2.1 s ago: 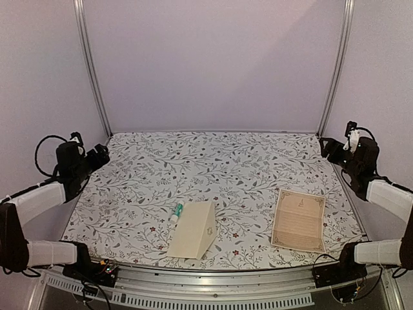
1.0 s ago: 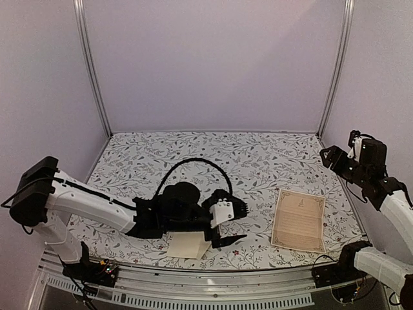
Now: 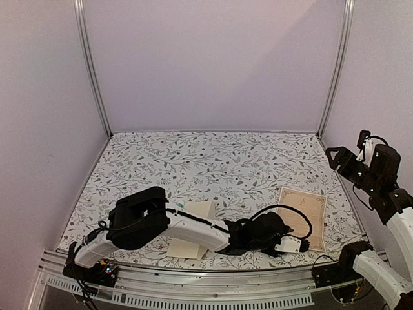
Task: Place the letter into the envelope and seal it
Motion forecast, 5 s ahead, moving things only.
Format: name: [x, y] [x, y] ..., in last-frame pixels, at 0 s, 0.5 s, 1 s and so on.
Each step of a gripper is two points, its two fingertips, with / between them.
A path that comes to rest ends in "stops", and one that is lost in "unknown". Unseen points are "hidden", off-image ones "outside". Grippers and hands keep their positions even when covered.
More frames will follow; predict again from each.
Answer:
tan letter sheet with ornate border: [300, 218] [292, 214] [262, 201] [249, 198] [251, 201] [252, 203] [250, 201] [251, 188] [253, 175] [248, 173] [248, 170]
robot's left gripper: [291, 230]/[289, 242] [280, 233]/[280, 233] [248, 206]/[248, 206] [234, 208]/[234, 208] [238, 210]/[238, 210] [239, 220]/[239, 220] [238, 222]/[239, 225] [236, 202]/[240, 216] [220, 176]/[233, 199] [219, 174]/[227, 195] [220, 178]/[220, 200]
robot's right gripper: [326, 150]/[340, 160] [323, 154]/[336, 163] [308, 166]/[319, 173] [281, 192]/[291, 201] [268, 201]/[276, 211] [267, 200]/[268, 202] [268, 202]/[268, 202] [269, 188]/[269, 188] [274, 174]/[274, 174] [271, 178]/[271, 178] [276, 162]/[276, 162]

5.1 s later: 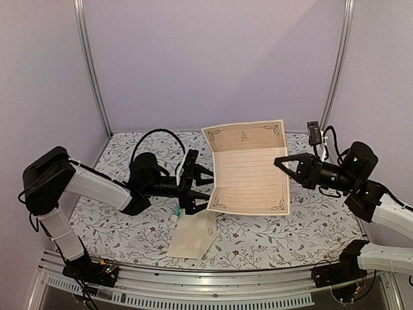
tan letter sheet with ornate border: [248, 169] [244, 169] [237, 170] [233, 171] [237, 169] [235, 173] [209, 147] [193, 140] [189, 142] [187, 147] [182, 156]
robot's left gripper: [220, 178]/[218, 201] [213, 180]/[207, 205] [210, 176]/[208, 201] [208, 178]/[208, 190] [207, 180]/[207, 181] [205, 180]/[205, 180] [182, 166]/[182, 166] [167, 167]/[167, 167] [166, 170]/[166, 170] [167, 169]/[166, 175] [165, 166]/[163, 181]
robot's right gripper: [275, 161]/[275, 161] [274, 159]/[274, 159] [265, 166]/[265, 166] [259, 172]/[259, 172] [264, 169]/[264, 169] [260, 171]/[260, 169] [285, 146]/[287, 134] [228, 186]/[231, 166] [208, 167]/[209, 153] [206, 155]/[206, 155] [203, 159]/[203, 159]

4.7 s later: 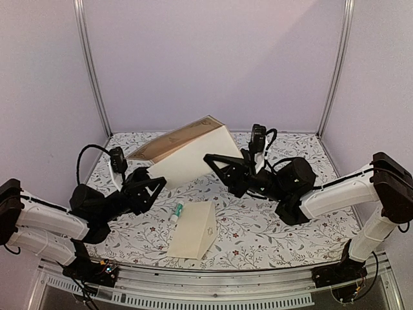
tan letter sheet with ornate border: [186, 150] [179, 159] [174, 167] [166, 156] [163, 152] [165, 151] [176, 156] [192, 182] [201, 199] [204, 200] [205, 198]
robot's left gripper: [167, 168]/[165, 180] [166, 167]/[164, 181] [170, 181]/[170, 181] [167, 175]/[167, 175] [163, 171]/[163, 171] [165, 169]/[164, 180] [133, 150]/[135, 177] [130, 151]/[131, 172] [173, 166]/[169, 189] [194, 182]/[187, 207] [203, 181]/[202, 201]
robot's right gripper: [206, 155]/[206, 155] [200, 161]/[200, 161] [194, 166]/[194, 166] [190, 169]/[189, 161] [185, 167]/[184, 166] [183, 165]/[183, 165] [198, 163]/[198, 163] [220, 190]/[220, 190] [226, 205]/[226, 205] [219, 199]/[219, 199] [215, 195]/[215, 195]

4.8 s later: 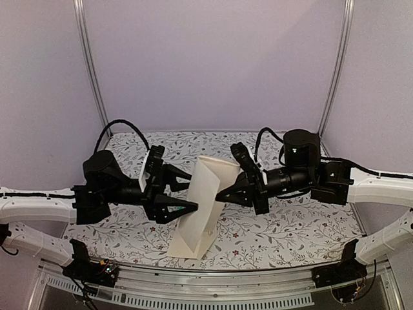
tan letter sheet with ornate border: [205, 200] [205, 195] [205, 190] [200, 184] [192, 179] [187, 177] [183, 175] [184, 189] [186, 194] [188, 191] [197, 181]
robot's left gripper: [201, 182]/[197, 206] [205, 184]/[206, 197] [206, 192]/[206, 192] [199, 183]/[199, 183] [192, 180]/[192, 180] [185, 176]/[185, 176] [180, 165]/[183, 180] [175, 178]/[173, 191] [182, 185]/[181, 191] [183, 180]/[183, 180] [194, 165]/[194, 165]
robot's right gripper: [216, 197]/[216, 197] [213, 194]/[213, 194] [212, 194]/[212, 194] [220, 192]/[221, 178] [218, 195]/[219, 175] [198, 187]/[197, 183] [194, 183]/[194, 183] [200, 197]/[200, 197] [201, 205]/[201, 205] [202, 208]/[198, 193] [192, 190]/[192, 177]

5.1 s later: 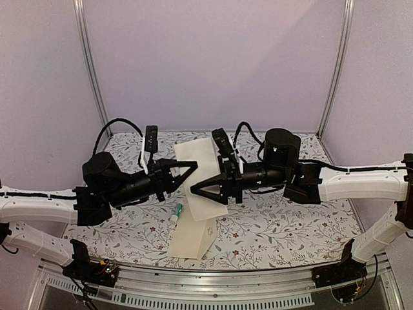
tan letter sheet with ornate border: [201, 179] [192, 172] [193, 175] [193, 174] [196, 178] [198, 180] [199, 180] [225, 166] [253, 162] [270, 163] [272, 166]
robot's left gripper: [197, 164]/[197, 164] [188, 157]/[188, 157] [187, 158]/[187, 158] [187, 160]/[187, 160] [193, 166]/[193, 166] [194, 166]/[194, 166] [195, 166]/[195, 167] [190, 160]/[206, 178] [214, 202]/[231, 230] [212, 248]/[217, 279] [190, 246]/[193, 270]
robot's right gripper: [191, 190]/[191, 177] [198, 200]/[198, 192] [204, 201]/[204, 194] [204, 187]/[204, 187] [204, 180]/[203, 172] [203, 183]/[201, 178] [203, 184]/[203, 184] [225, 171]/[225, 171] [255, 165]/[255, 165] [272, 165]/[272, 165] [273, 168]/[273, 168]

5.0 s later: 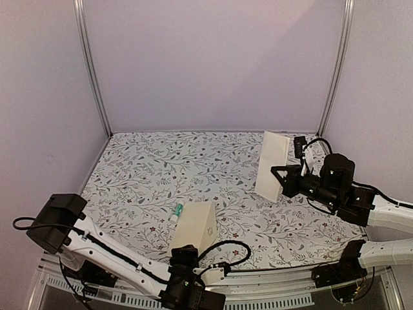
tan letter sheet with ornate border: [272, 167] [271, 167] [270, 168] [281, 161] [283, 163] [269, 181] [252, 189] [241, 186] [241, 184] [241, 177] [239, 182]
cream envelope: [193, 230] [193, 230] [196, 227] [211, 213] [215, 196] [217, 189] [221, 196] [223, 206] stops
robot's left gripper: [190, 246]/[192, 269] [189, 243]/[191, 259] [193, 245]/[194, 246] [200, 225]/[200, 225] [200, 200]/[200, 200] [197, 187]/[197, 187] [200, 198]/[200, 198] [200, 205]/[200, 205] [200, 206]/[200, 206] [201, 205]/[201, 205] [202, 208]/[202, 208]
robot's right gripper: [273, 168]/[273, 168] [272, 169]/[272, 169] [271, 170]/[271, 170] [279, 164]/[279, 164] [289, 161]/[289, 161] [268, 191]/[268, 191] [249, 186]/[249, 186] [246, 187]/[246, 187] [245, 183]/[245, 183] [245, 175]/[245, 175] [242, 179]/[242, 179]

